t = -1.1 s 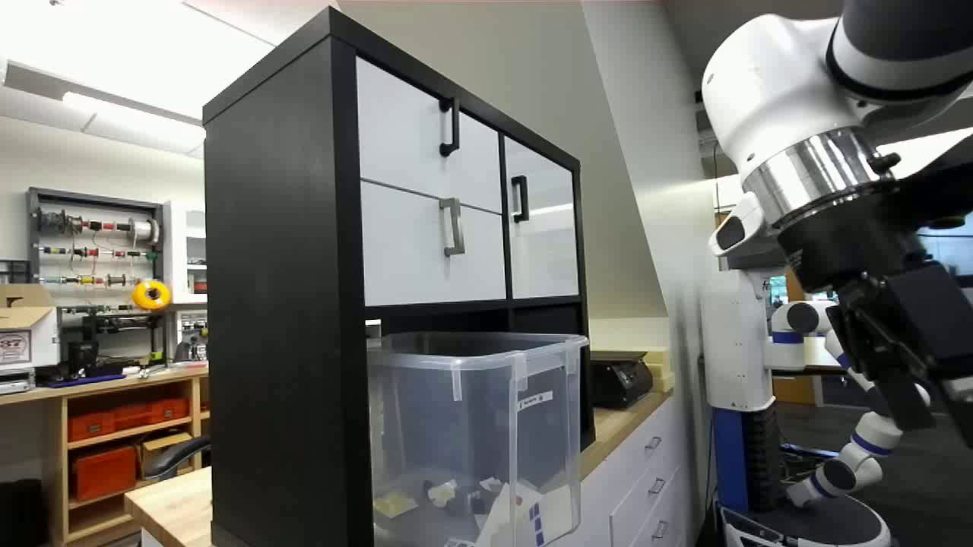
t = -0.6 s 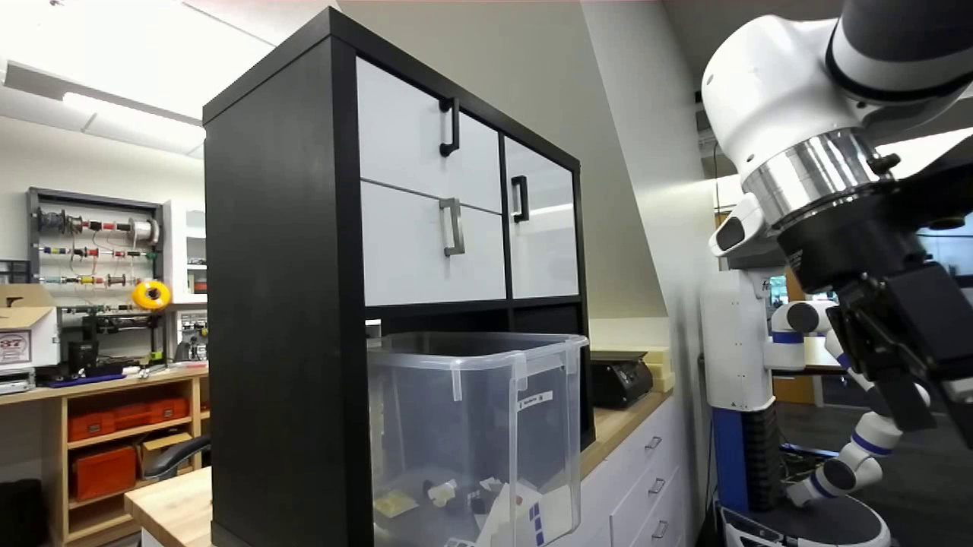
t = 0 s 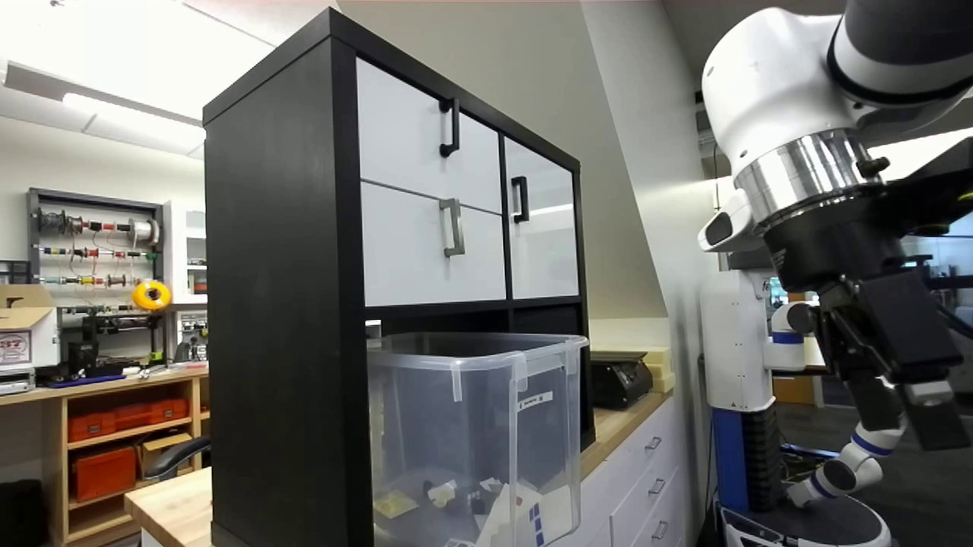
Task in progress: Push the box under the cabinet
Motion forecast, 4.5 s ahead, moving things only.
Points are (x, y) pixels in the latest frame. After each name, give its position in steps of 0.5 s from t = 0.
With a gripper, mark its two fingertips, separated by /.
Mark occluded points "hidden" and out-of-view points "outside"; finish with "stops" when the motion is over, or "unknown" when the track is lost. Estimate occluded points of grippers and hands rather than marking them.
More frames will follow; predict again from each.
clear plastic storage box: (453, 444) (453, 444) (453, 444) (453, 444) (453, 444) (452, 444) (438, 442) (421, 439) (407, 436) (392, 433)
black robot gripper: (882, 427)/(946, 445) (795, 428)/(823, 449) (708, 429)/(701, 452) (636, 427)/(601, 450) (594, 418)/(554, 437) (567, 414)/(527, 433) (545, 410)/(505, 428) (527, 407)/(487, 423) (510, 404)/(469, 420) (494, 401)/(451, 417)

